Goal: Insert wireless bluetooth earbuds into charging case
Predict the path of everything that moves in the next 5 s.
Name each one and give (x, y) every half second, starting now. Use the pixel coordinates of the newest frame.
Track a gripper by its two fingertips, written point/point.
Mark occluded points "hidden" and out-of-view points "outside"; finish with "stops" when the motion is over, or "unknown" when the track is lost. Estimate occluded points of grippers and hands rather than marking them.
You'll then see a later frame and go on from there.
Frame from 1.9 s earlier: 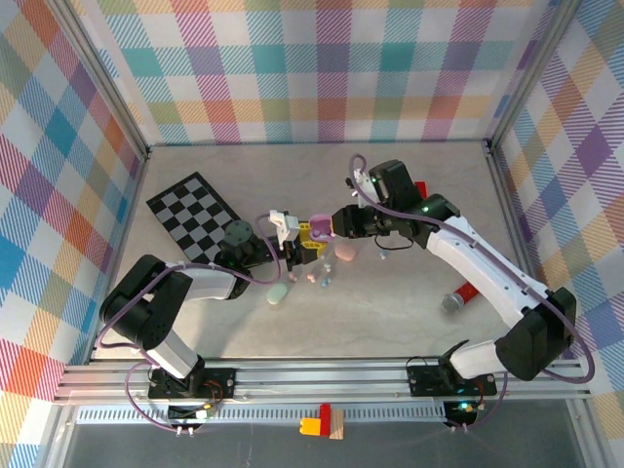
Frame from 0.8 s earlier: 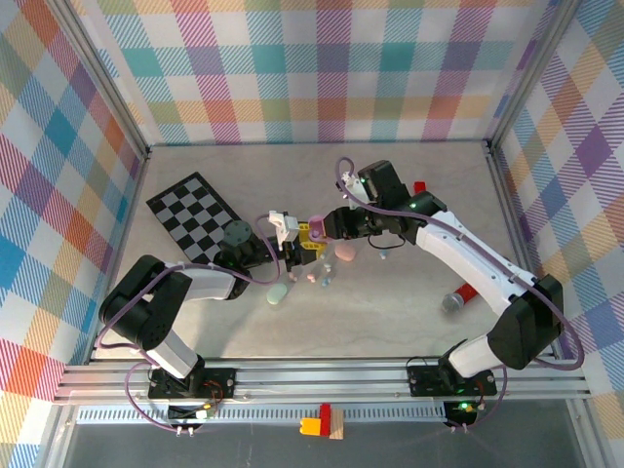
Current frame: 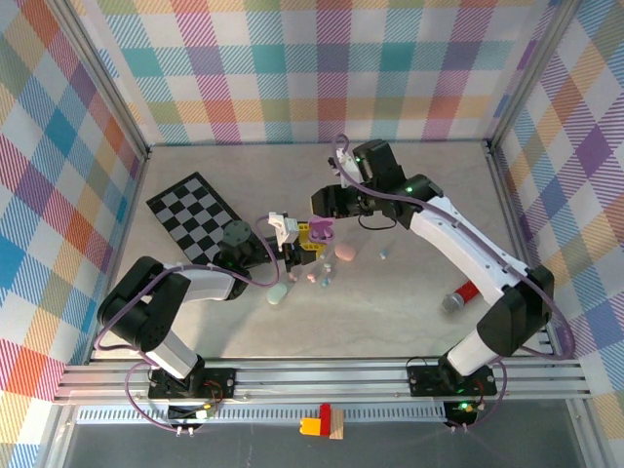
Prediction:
purple earbud case: (320, 229) (318, 227) (316, 222) (322, 214) (348, 208) (347, 215) (346, 220) stops
mint green earbud case: (277, 293) (277, 293) (277, 293) (277, 293) (277, 293) (277, 293) (277, 293) hidden hidden hidden (310, 264)
robot's left gripper: (323, 232)/(326, 244) (320, 228)/(324, 239) (318, 219)/(322, 230) (317, 213)/(322, 226) (303, 212)/(320, 242) (283, 242)/(309, 264) (266, 257)/(291, 278) (264, 279)/(283, 297) (270, 289)/(282, 300) (272, 283)/(282, 292) (303, 265)/(309, 275)
robot's right gripper: (314, 202)/(324, 200) (316, 212)/(330, 210) (318, 212)/(332, 219) (319, 209)/(322, 212) (353, 203)/(357, 206) (348, 205)/(353, 208) (348, 210)/(359, 218) (356, 200)/(373, 212) (360, 202)/(377, 213) (362, 205)/(379, 215) (342, 240)/(358, 245)

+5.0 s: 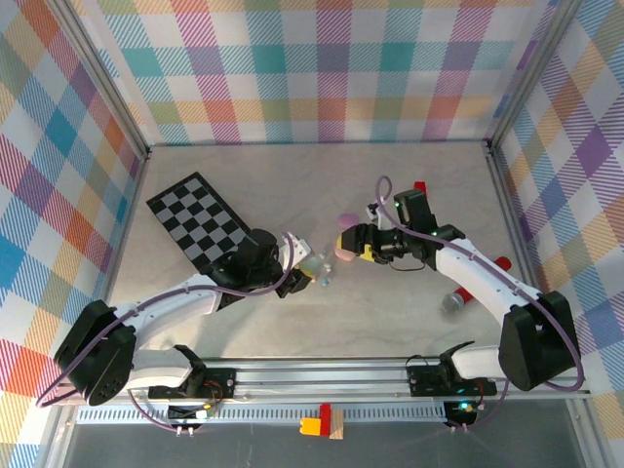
mint green earbud case: (310, 264) (323, 263) (324, 261) (325, 254) (336, 224) (343, 214) (349, 209) (351, 207) (351, 208) (351, 209) (348, 213)
robot's left gripper: (305, 265)/(311, 275) (319, 263)/(323, 275) (321, 261)/(325, 273) (318, 248)/(330, 271) (327, 223)/(341, 250) (342, 204)/(353, 233) (349, 203)/(355, 225) (353, 204)/(358, 223) stops
robot's right gripper: (340, 243)/(356, 248) (320, 254)/(335, 257) (322, 259)/(329, 260) (331, 239)/(335, 241) (345, 213)/(346, 217) (358, 203)/(356, 206) (363, 199)/(361, 203) (363, 200)/(361, 204) (363, 201)/(361, 205) stops

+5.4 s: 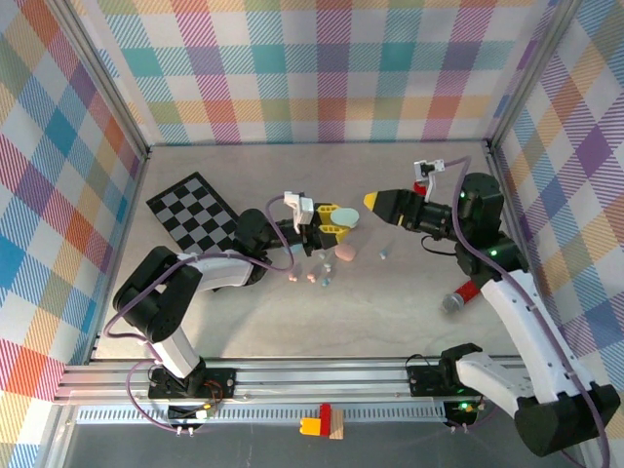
mint green earbud case: (344, 217) (337, 225) (333, 230) (331, 231) (330, 230) (331, 227) (327, 235) (330, 229) stops
robot's left gripper: (346, 215)/(348, 227) (338, 229)/(337, 242) (337, 233)/(337, 245) (335, 237)/(334, 249) (334, 237)/(334, 249) (334, 231)/(333, 251) (334, 227)/(332, 254) (334, 228)/(332, 254) (334, 232)/(332, 253) stops
robot's right gripper: (367, 195)/(381, 198) (340, 238)/(364, 215) (341, 222)/(367, 202) (339, 215)/(356, 204) (335, 220)/(339, 216) (338, 217)/(340, 215) (336, 219)/(337, 217) (339, 215)/(340, 213) (338, 215)/(339, 213) stops

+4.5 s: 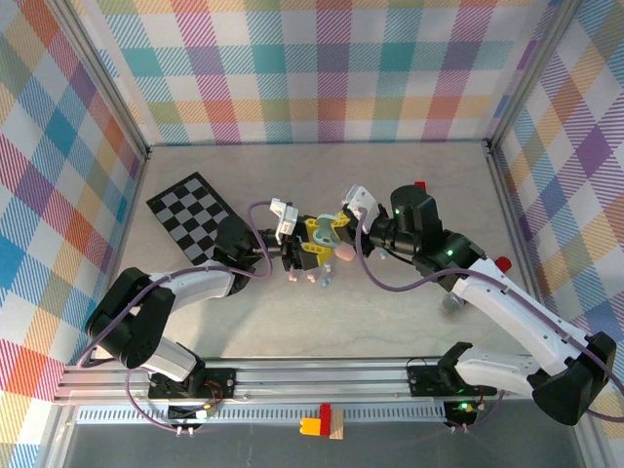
mint green earbud case: (327, 231) (328, 230) (326, 227) (314, 214) (305, 210) (304, 212) (304, 212) (304, 212) (304, 212) (302, 210) (300, 208)
robot's left gripper: (334, 234)/(333, 252) (334, 237)/(333, 250) (332, 233)/(331, 247) (315, 215)/(317, 229) (310, 213)/(312, 226) (308, 215)/(311, 228) (308, 215)/(311, 228) (308, 216)/(311, 229) (309, 216)/(311, 229) (308, 216)/(311, 229) (303, 210)/(308, 223)
robot's right gripper: (335, 217)/(336, 215) (335, 218)/(336, 216) (332, 222)/(353, 197) (369, 211)/(391, 209) (333, 257)/(351, 260) (321, 252)/(338, 255) (319, 257)/(331, 258) (320, 260)/(329, 261) (322, 265)/(328, 265) (322, 266)/(326, 266) (346, 253)/(351, 253)

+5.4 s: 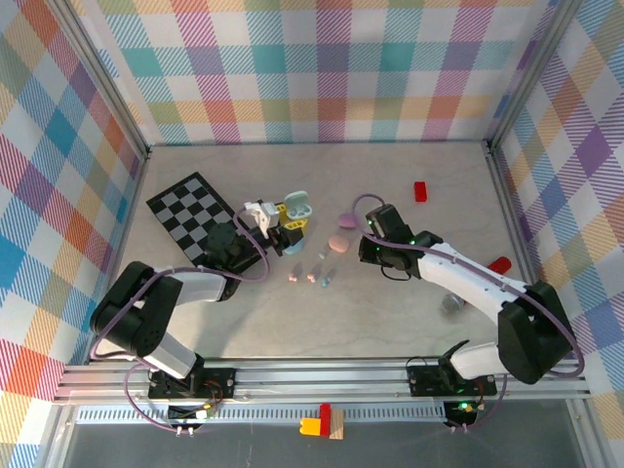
mint green earbud case: (298, 206) (315, 219) (320, 223) (321, 223) (317, 221) (293, 211) (280, 206) stops
robot's left gripper: (301, 208)/(309, 219) (319, 223)/(326, 234) (323, 225)/(331, 236) (325, 224)/(332, 236) (324, 223)/(331, 235) (297, 211)/(306, 222) (278, 206)/(288, 217) stops
robot's right gripper: (367, 246)/(372, 246) (350, 220)/(356, 220) (325, 217)/(330, 217) (319, 220)/(324, 219) (329, 221)/(343, 219) (339, 237)/(354, 238) (309, 240)/(322, 240) (310, 245)/(323, 245) (315, 252)/(329, 251) (315, 252)/(328, 251) (309, 244)/(322, 243)

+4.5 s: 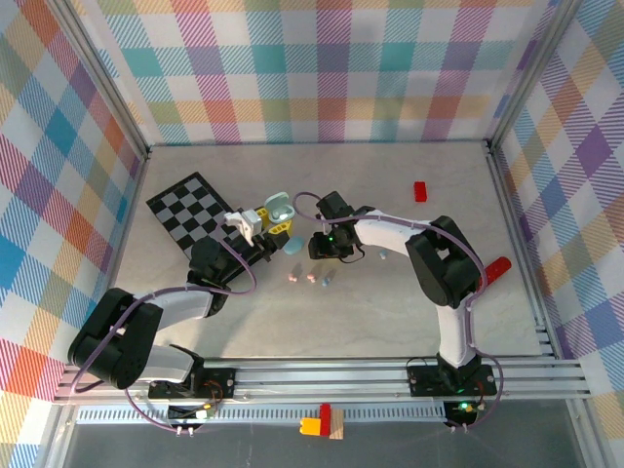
mint green earbud case: (279, 208) (277, 207) (276, 207) (265, 201) (241, 192) (230, 188) (229, 188) (227, 188) (223, 188) (222, 188) (227, 190)
mint green earbud: (286, 212) (284, 211) (281, 211) (271, 205) (249, 196) (238, 192) (237, 192) (234, 192) (231, 192) (230, 192) (235, 194)
robot's left gripper: (281, 209)/(291, 219) (278, 207)/(288, 217) (278, 207)/(288, 217) (271, 204)/(282, 214) (240, 192)/(252, 199) (233, 191)/(245, 196) (232, 191)/(245, 196) (232, 191)/(244, 196) (227, 191)/(239, 195) (223, 190)/(235, 195) (232, 193)/(243, 200)
robot's right gripper: (315, 252)/(328, 251) (309, 244)/(322, 243) (304, 248)/(316, 247) (302, 253)/(315, 251) (302, 250)/(316, 245) (304, 255)/(318, 249) (307, 258)/(321, 252) (317, 262)/(331, 255) (314, 256)/(328, 249) (310, 256)/(324, 250) (319, 244)/(332, 242)

